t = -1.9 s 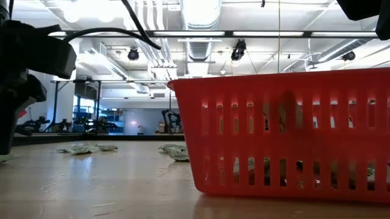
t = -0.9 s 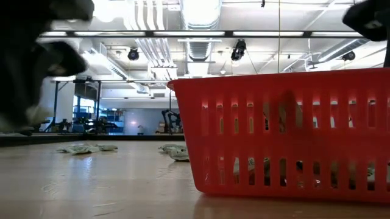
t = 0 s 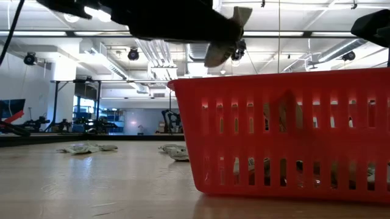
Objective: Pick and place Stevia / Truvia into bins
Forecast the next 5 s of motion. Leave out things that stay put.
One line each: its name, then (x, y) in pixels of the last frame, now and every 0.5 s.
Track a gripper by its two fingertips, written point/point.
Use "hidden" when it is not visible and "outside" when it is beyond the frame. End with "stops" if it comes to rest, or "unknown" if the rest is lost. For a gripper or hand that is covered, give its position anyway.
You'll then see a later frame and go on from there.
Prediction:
white sweetener packet: (227, 38) (244, 125) hidden hidden hidden hidden hidden hidden hidden hidden hidden
red-lettered sweetener packet: hidden hidden hidden hidden hidden hidden hidden hidden (355, 26) (356, 9) (328, 12)
left gripper: (238, 29)/(238, 35) (247, 33)/(243, 41) (224, 29)/(219, 36) (220, 36)/(216, 42) (220, 36)/(216, 43) (220, 37)/(215, 43) (219, 38)/(215, 45) (192, 58)/(196, 63) (149, 90)/(164, 92) (150, 108)/(166, 105) (161, 131)/(172, 125)
right gripper: (389, 72)/(389, 72) outside (375, 125)/(389, 125) (366, 137)/(389, 137) (363, 148)/(385, 148) (363, 154)/(376, 153) (364, 157)/(370, 155) (363, 119)/(367, 117) (361, 57)/(363, 52) (351, 8)/(354, 4) (319, 12)/(322, 7)

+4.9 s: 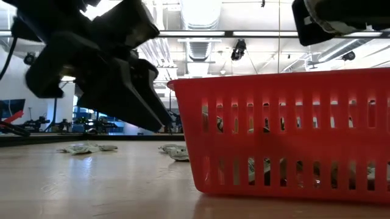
red-lettered sweetener packet: (328, 12) (329, 13) (321, 17) (330, 26) hidden hidden hidden hidden hidden hidden hidden
white sweetener packet: (180, 155) (180, 155) (180, 155) (180, 155) (180, 155) (180, 155) (181, 155) (181, 153) (176, 136) (166, 87) (218, 48)
left gripper: (157, 130)/(169, 123) (175, 137)/(185, 133) (174, 154)/(183, 148) (177, 150)/(187, 145) (177, 150)/(187, 145) (174, 155)/(185, 148) (170, 161)/(181, 151) (174, 160)/(179, 153) (167, 140)/(171, 136) (155, 91)/(158, 88) (207, 55)/(208, 53)
right gripper: (318, 12)/(321, 7) (323, 12)/(325, 7) (326, 12)/(329, 7) (346, 27)/(372, 15) (336, 33)/(374, 20) (328, 36)/(374, 22) (324, 38)/(374, 23) (324, 38)/(374, 23) (344, 68)/(387, 62) (360, 85)/(389, 82) (372, 106)/(389, 103)

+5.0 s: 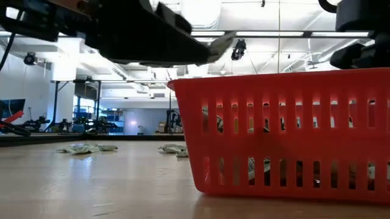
white and green sweetener packet: hidden hidden hidden hidden hidden hidden hidden (314, 68) (336, 18) (329, 42) hidden
left gripper: (207, 55)/(208, 53) (247, 69)/(241, 70) (221, 55)/(217, 59) (205, 48)/(201, 54) (204, 51)/(200, 56) (204, 51)/(199, 56) (201, 55)/(197, 60) (166, 84)/(180, 86) (150, 116)/(162, 109) (159, 138)/(165, 126) (163, 151)/(170, 138)
right gripper: (372, 106)/(389, 103) (372, 108)/(389, 105) (355, 128)/(377, 127) (343, 144)/(366, 144) (342, 152)/(359, 152) (346, 157)/(350, 157) (344, 139)/(349, 139) (332, 83)/(336, 82) (358, 19)/(364, 17) (363, 49)/(369, 47) (345, 64)/(372, 58)

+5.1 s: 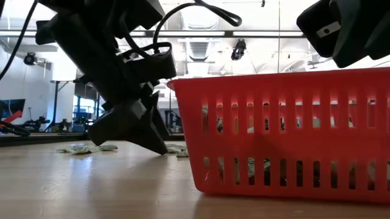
white sweetener packet: (171, 149) (171, 149) (168, 150) (161, 138) (152, 122) (176, 86) (227, 23) (255, 40) hidden hidden hidden
left gripper: (164, 153)/(171, 140) (168, 153)/(172, 144) (168, 153)/(172, 149) (161, 139)/(164, 136) (154, 121)/(158, 118) (175, 82)/(179, 80) (224, 7)/(224, 12) (254, 29)/(251, 35) (247, 43)/(242, 51) (206, 57)/(202, 62) (197, 61)/(194, 67)
right gripper: (341, 65)/(373, 58) (328, 53)/(388, 35) (330, 51)/(383, 33) (339, 67)/(383, 57) (347, 80)/(384, 77) (358, 94)/(389, 91) (366, 103)/(389, 100) (367, 105)/(389, 102) (365, 111)/(388, 109) (352, 131)/(379, 131) (344, 134)/(369, 134)

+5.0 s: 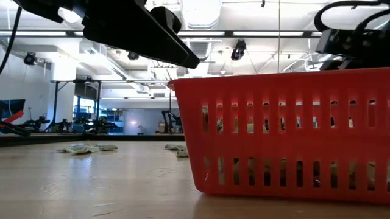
red-lettered sweetener packet: hidden hidden hidden hidden hidden (302, 66) (300, 26) hidden hidden hidden hidden
left gripper: (197, 61)/(194, 67) (197, 61)/(194, 67) (197, 61)/(194, 67) (195, 64)/(192, 70) (165, 91)/(172, 90) (104, 135)/(117, 132) (72, 147)/(82, 140) (67, 142)/(78, 133) (62, 149)/(72, 139) (68, 149)/(76, 142) (70, 151)/(77, 144)
right gripper: (344, 134)/(369, 134) (332, 146)/(353, 146) (323, 153)/(338, 153) (320, 154)/(327, 154) (318, 140)/(323, 140) (311, 76)/(316, 74) (312, 45)/(319, 41) (307, 64)/(335, 60) (313, 61)/(363, 51) (318, 59)/(374, 46) (318, 60)/(373, 47)

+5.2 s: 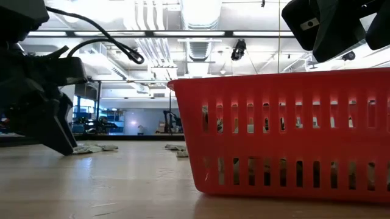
white and green sweetener packet: (85, 149) (95, 149) (97, 149) (101, 148) (103, 149) (109, 136) (125, 97) (169, 49) (252, 58) (255, 120) (255, 120)
left gripper: (68, 154)/(76, 147) (83, 149)/(90, 145) (87, 148)/(95, 141) (100, 146)/(107, 139) (104, 152)/(110, 147) (107, 137)/(112, 134) (119, 95)/(121, 94) (160, 48)/(159, 52) (252, 57)/(250, 61) (252, 67)/(247, 73) (218, 70)/(214, 74)
right gripper: (318, 60)/(372, 47) (318, 60)/(372, 47) (318, 60)/(372, 48) (319, 61)/(371, 49) (320, 61)/(370, 50) (323, 68)/(368, 60) (329, 87)/(365, 85) (335, 107)/(367, 107) (340, 109)/(372, 109) (338, 109)/(370, 109) (319, 122)/(344, 122)

